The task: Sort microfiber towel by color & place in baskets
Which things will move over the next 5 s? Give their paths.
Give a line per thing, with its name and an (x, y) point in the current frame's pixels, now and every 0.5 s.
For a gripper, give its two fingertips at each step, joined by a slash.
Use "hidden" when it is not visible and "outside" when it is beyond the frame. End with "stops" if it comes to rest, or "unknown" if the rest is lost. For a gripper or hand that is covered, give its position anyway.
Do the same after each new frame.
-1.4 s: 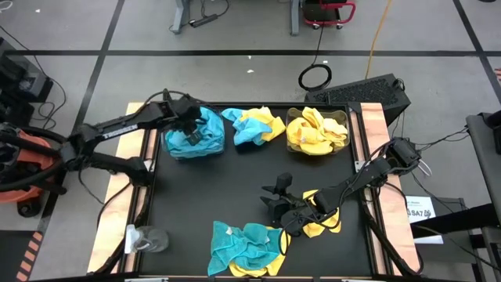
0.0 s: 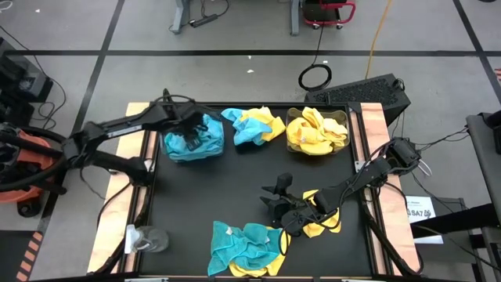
yellow towel: (321, 213) (321, 213) (321, 213) (321, 213) (321, 213) (321, 213) (321, 213) (321, 213) (318, 213) (314, 212) (305, 199)
robot's left gripper: (191, 127)/(194, 133) (191, 129)/(195, 137) (206, 153)/(207, 161) (227, 186)/(225, 195) (241, 201)/(240, 211) (251, 204)/(249, 214) stops
robot's right gripper: (261, 197)/(262, 188) (259, 202)/(260, 193) (258, 222)/(256, 212) (275, 219)/(272, 210) (291, 212)/(289, 203) (315, 208)/(315, 198) (320, 213)/(321, 198) (320, 214)/(323, 200) (317, 213)/(319, 203) (313, 210)/(313, 210) (308, 199)/(308, 199)

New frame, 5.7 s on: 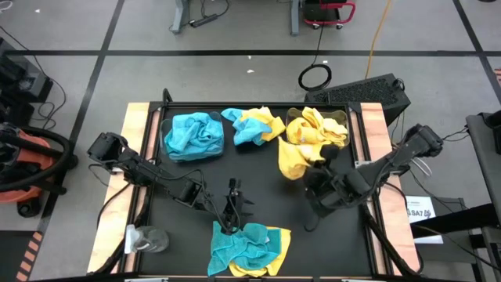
yellow towel: (300, 158) (308, 130) (319, 115) (310, 121) (307, 126) (306, 129) stops
robot's right gripper: (305, 161)/(305, 161) (315, 134)/(315, 134) (328, 116)/(328, 116) (316, 119)/(316, 119) (301, 127)/(301, 127) (295, 136)/(295, 136) (294, 140)/(294, 138) (293, 140)/(295, 132) (297, 134)/(301, 124) (296, 157)/(296, 146) (296, 184)/(293, 173)

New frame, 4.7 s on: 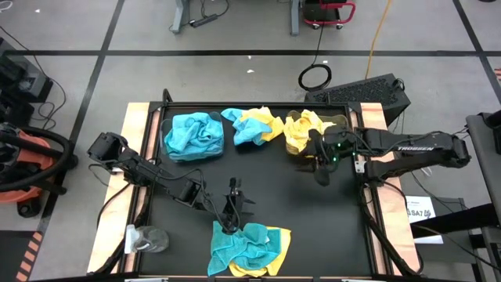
teal towel: (237, 247) (237, 247) (237, 247) (237, 247) (238, 246) (239, 237) (228, 209) (217, 180) (214, 175) (214, 176) (231, 187)
teal towel: (257, 246) (257, 246) (257, 246) (257, 246) (258, 245) (258, 244) (243, 219) (228, 194) (225, 192) (226, 195) (231, 210)
robot's left gripper: (255, 204)/(254, 214) (251, 221)/(248, 231) (236, 242)/(231, 251) (237, 238)/(232, 251) (238, 243)/(236, 246) (237, 235)/(237, 236) (227, 206)/(227, 206) (214, 177)/(214, 177) (202, 154)/(202, 155) (213, 174)/(213, 175) (229, 193)/(228, 200)
robot's right gripper: (296, 169)/(295, 158) (294, 193)/(291, 181) (291, 209)/(287, 197) (289, 211)/(284, 200) (288, 210)/(284, 198) (288, 210)/(284, 198) (288, 210)/(284, 198) (287, 208)/(283, 197) (286, 207)/(282, 196) (274, 205)/(270, 192) (272, 206)/(269, 194)

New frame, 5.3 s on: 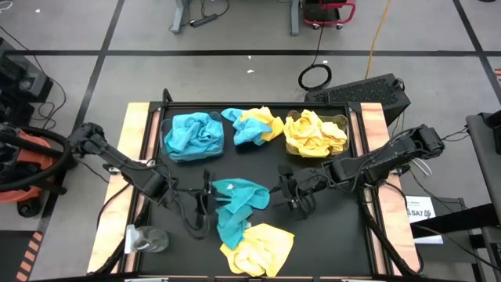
teal towel: (241, 193) (241, 193) (241, 193) (241, 193) (238, 183) (236, 172) (216, 145) (201, 129) (197, 130) (196, 135) (196, 137)
robot's left gripper: (231, 197)/(231, 201) (236, 207)/(232, 219) (237, 199)/(234, 213) (234, 204)/(234, 205) (240, 179)/(240, 179) (231, 149)/(231, 149) (208, 119)/(208, 119) (187, 105)/(187, 105) (184, 105)/(184, 105) (202, 111)/(203, 111) (200, 122)/(200, 123)
robot's right gripper: (272, 206)/(269, 194) (272, 208)/(269, 196) (272, 210)/(268, 198) (272, 210)/(268, 198) (272, 211)/(269, 199) (272, 215)/(268, 203) (273, 218)/(269, 207) stops

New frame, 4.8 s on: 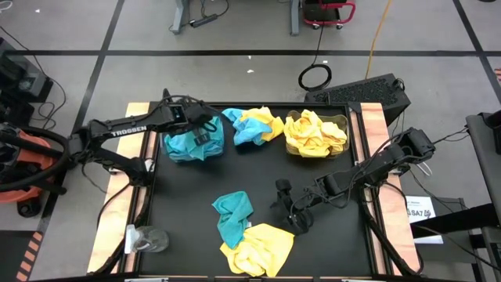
robot's left gripper: (201, 118)/(201, 118) (200, 128)/(200, 128) (201, 133)/(201, 134) (201, 134)/(201, 135) (199, 132)/(200, 135) (196, 125)/(200, 134) (193, 122)/(197, 131) (202, 137)/(203, 147) (213, 156)/(212, 166) (226, 178)/(224, 189) (231, 190)/(228, 201)
robot's right gripper: (274, 221)/(270, 209) (273, 221)/(268, 209) (272, 221)/(268, 209) (272, 221)/(268, 209) (271, 220)/(267, 208) (271, 219)/(267, 207) (270, 220)/(266, 208) (274, 230)/(268, 218) (272, 249)/(265, 237) (269, 259)/(261, 248) (263, 258)/(255, 248)

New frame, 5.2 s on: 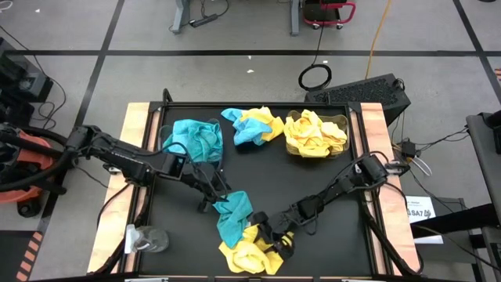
teal towel: (233, 218) (233, 217) (236, 214) (237, 208) (240, 212) stops
yellow towel: (256, 250) (257, 248) (265, 240) (265, 228) (283, 173) (304, 146) (316, 130) (316, 132) (317, 134) stops
robot's left gripper: (231, 191)/(228, 202) (232, 192)/(229, 203) (233, 191)/(230, 202) (233, 191)/(230, 202) (233, 191)/(230, 202) (233, 191)/(230, 202) (233, 191)/(230, 202) (234, 191)/(231, 202) (236, 193)/(233, 204) (236, 196)/(233, 207) (238, 200)/(234, 211)
robot's right gripper: (260, 255)/(253, 244) (259, 247)/(257, 244) (265, 239)/(265, 239) (275, 221)/(275, 221) (296, 174)/(296, 174) (323, 141)/(323, 141) (338, 128)/(338, 128) (328, 130)/(328, 130) (315, 130)/(315, 130) (304, 140)/(304, 140) (302, 146)/(303, 143)

